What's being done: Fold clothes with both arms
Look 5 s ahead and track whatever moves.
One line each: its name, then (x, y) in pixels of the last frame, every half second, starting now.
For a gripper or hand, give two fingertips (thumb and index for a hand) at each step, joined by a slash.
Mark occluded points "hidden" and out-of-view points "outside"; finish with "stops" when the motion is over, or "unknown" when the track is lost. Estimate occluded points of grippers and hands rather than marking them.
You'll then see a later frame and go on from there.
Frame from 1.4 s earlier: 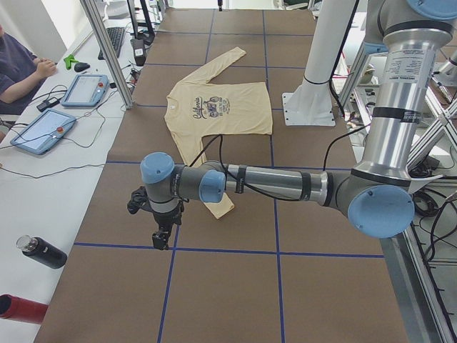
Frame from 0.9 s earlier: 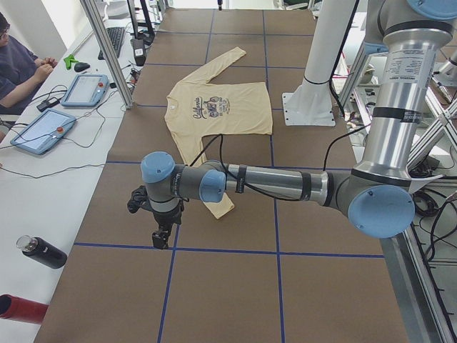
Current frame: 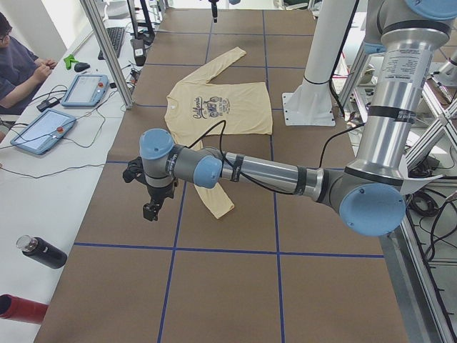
hand on the left: (48, 66)/(51, 71) (46, 66)/(50, 70) (44, 65)/(48, 70) (43, 64)/(47, 70) (46, 65)/(50, 71) (46, 65)/(51, 71) (46, 65)/(51, 71) (46, 66)/(51, 71) (44, 65)/(48, 70) (41, 63)/(45, 67) (39, 62)/(41, 65)
robot's left gripper: (155, 219)/(170, 199) (157, 220)/(172, 200) (159, 225)/(175, 205) stops
robot's right gripper: (216, 23)/(215, 17) (221, 34)/(220, 29) (228, 44)/(226, 39) (234, 49)/(232, 43) (238, 51)/(236, 45) (240, 53)/(238, 47) (240, 53)/(238, 50) (238, 52)/(238, 51) (233, 51)/(233, 51) (219, 53)/(219, 53) (202, 55)/(202, 55)

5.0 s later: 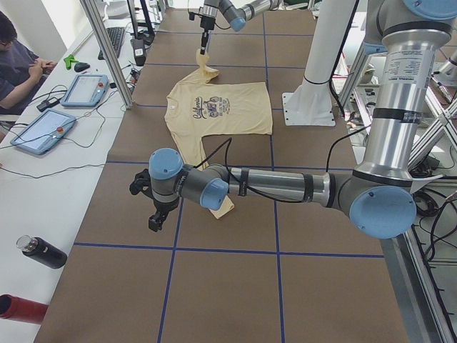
hand on the left: (39, 62)/(41, 65) (37, 62)/(40, 65) (35, 62)/(39, 64) (36, 63)/(40, 65) (40, 63)/(44, 68) (42, 64)/(45, 68) (43, 64)/(46, 67) (43, 65)/(46, 66) (42, 63)/(42, 63) (41, 61)/(38, 59) (39, 59)/(33, 56)
hand on the right: (50, 61)/(56, 64) (49, 60)/(54, 65) (48, 60)/(53, 67) (47, 60)/(52, 67) (48, 59)/(53, 66) (44, 58)/(45, 63) (38, 55)/(34, 60) (32, 53)/(22, 56) (33, 54)/(23, 56) (36, 55)/(27, 55) (38, 56)/(30, 55)
robot's left gripper: (159, 228)/(174, 207) (161, 232)/(176, 211) (161, 235)/(174, 214) (159, 234)/(173, 213) (155, 234)/(168, 213) (154, 233)/(167, 211) (167, 224)/(176, 203) (201, 212)/(205, 191) (216, 209)/(217, 191) (221, 219)/(222, 200) (222, 220)/(222, 203)
robot's right gripper: (202, 55)/(202, 55) (184, 65)/(184, 65) (183, 91)/(184, 91) (184, 101)/(184, 101) (184, 107)/(184, 105) (184, 106)/(185, 101) (192, 92)/(195, 86) (209, 70)/(210, 62) (218, 55)/(217, 47) stops

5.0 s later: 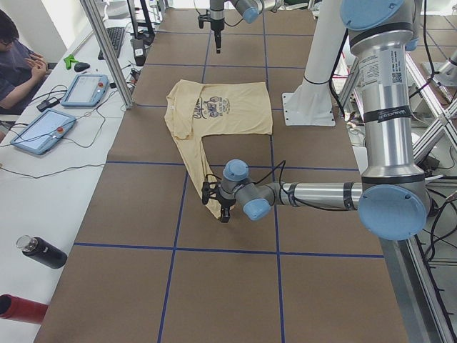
pale yellow long-sleeve shirt: (211, 119) (211, 119) (211, 119) (211, 118) (211, 118) (212, 115) (213, 113) (215, 112) stops
hand on the left: (39, 59)/(33, 56) (42, 63)/(41, 62) (46, 67)/(49, 68) (46, 68)/(51, 69) (46, 67)/(50, 69) (45, 66)/(49, 67) (44, 66)/(47, 65) (44, 65)/(45, 63) (43, 64)/(43, 60) (44, 65)/(45, 62) (44, 65)/(48, 66)
hand on the right: (38, 56)/(30, 55) (36, 55)/(27, 58) (35, 55)/(23, 60) (35, 56)/(24, 62) (37, 56)/(26, 63) (38, 57)/(27, 65) (38, 57)/(27, 66) (38, 57)/(28, 64) (38, 57)/(28, 62) (40, 58)/(36, 63) (44, 60)/(46, 65)
robot's left gripper: (222, 220)/(222, 203) (222, 219)/(222, 208) (221, 215)/(221, 210) (221, 208)/(221, 207) (221, 184)/(221, 184) (202, 142)/(202, 142) (195, 92)/(195, 92) (200, 62)/(199, 61) (203, 72)/(203, 72) (210, 80)/(210, 80) (213, 78)/(211, 68)
robot's right gripper: (219, 53)/(218, 45) (219, 54)/(218, 45) (219, 54)/(218, 45) (219, 53)/(218, 45) (220, 52)/(219, 43) (221, 47)/(220, 39) stops

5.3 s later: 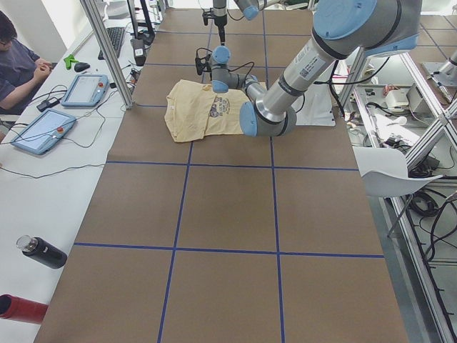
hand on the right: (46, 61)/(51, 66) (47, 61)/(52, 66) (48, 61)/(53, 66) (49, 61)/(54, 66) (49, 61)/(53, 66) (47, 61)/(50, 66) (39, 61)/(26, 65) (36, 59)/(23, 64) (34, 58)/(21, 63) (37, 59)/(25, 66) (40, 60)/(29, 68)
robot's left gripper: (211, 81)/(209, 65) (214, 87)/(211, 71) (224, 93)/(222, 78) (228, 108)/(226, 92) (228, 112)/(227, 97) stops
robot's right gripper: (223, 47)/(222, 38) (225, 55)/(224, 47) (238, 68)/(238, 61) (254, 82)/(255, 75) (258, 86)/(259, 78) (259, 86)/(260, 78) (262, 88)/(263, 80) (264, 88)/(265, 81) (265, 87)/(265, 83) (264, 86)/(264, 84) (263, 84)/(263, 84)

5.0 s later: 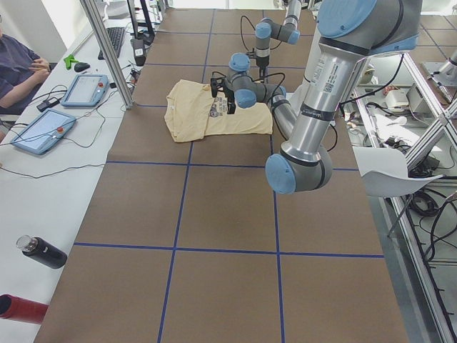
hand on the right: (40, 60)/(29, 68) (44, 61)/(36, 67) (46, 61)/(44, 66) (49, 61)/(52, 65) stops
robot's left gripper: (229, 114)/(227, 98) (239, 128)/(236, 114) (265, 133)/(261, 120) (275, 134)/(271, 122) (272, 134)/(268, 123) (271, 134)/(266, 124) (271, 135)/(267, 125) (271, 134)/(267, 126) (270, 131)/(269, 128) (269, 127)/(269, 127) (270, 121)/(270, 121)

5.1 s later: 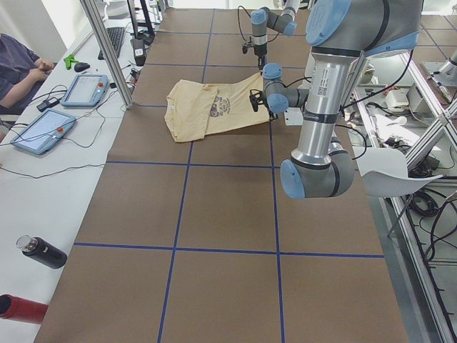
pale yellow long-sleeve shirt: (216, 106) (223, 105) (224, 106) (221, 107) (215, 107) (209, 108) (206, 108) stops
hand on the left: (42, 70)/(47, 76) (42, 70)/(47, 76) (41, 69)/(46, 75) (41, 68)/(46, 74) (42, 68)/(48, 72) (44, 68)/(49, 70) (45, 68)/(50, 69) (46, 67)/(51, 69) (46, 66)/(51, 68) stops
hand on the right: (48, 61)/(53, 68) (48, 61)/(52, 68) (48, 61)/(53, 68) (48, 61)/(50, 68) (46, 61)/(45, 67) (44, 61)/(40, 66) (41, 61)/(33, 67) (37, 61)/(26, 68) (37, 61)/(26, 67) (39, 60)/(29, 65) (41, 60)/(33, 63)
robot's left gripper: (271, 120)/(271, 120) (280, 119)/(280, 118) (284, 112)/(284, 112) (264, 107)/(264, 106) (234, 106)/(234, 106) (212, 107)/(212, 106) (200, 112)/(200, 112) (194, 119)/(194, 118) (187, 120)/(187, 120) (180, 128)/(180, 127) (178, 128)/(178, 128)
robot's right gripper: (263, 75)/(263, 75) (273, 71)/(273, 71) (275, 69)/(275, 68) (253, 66)/(253, 66) (228, 66)/(228, 66) (208, 59)/(208, 59) (196, 65)/(196, 65) (190, 71)/(190, 71) (186, 75)/(186, 75) stops

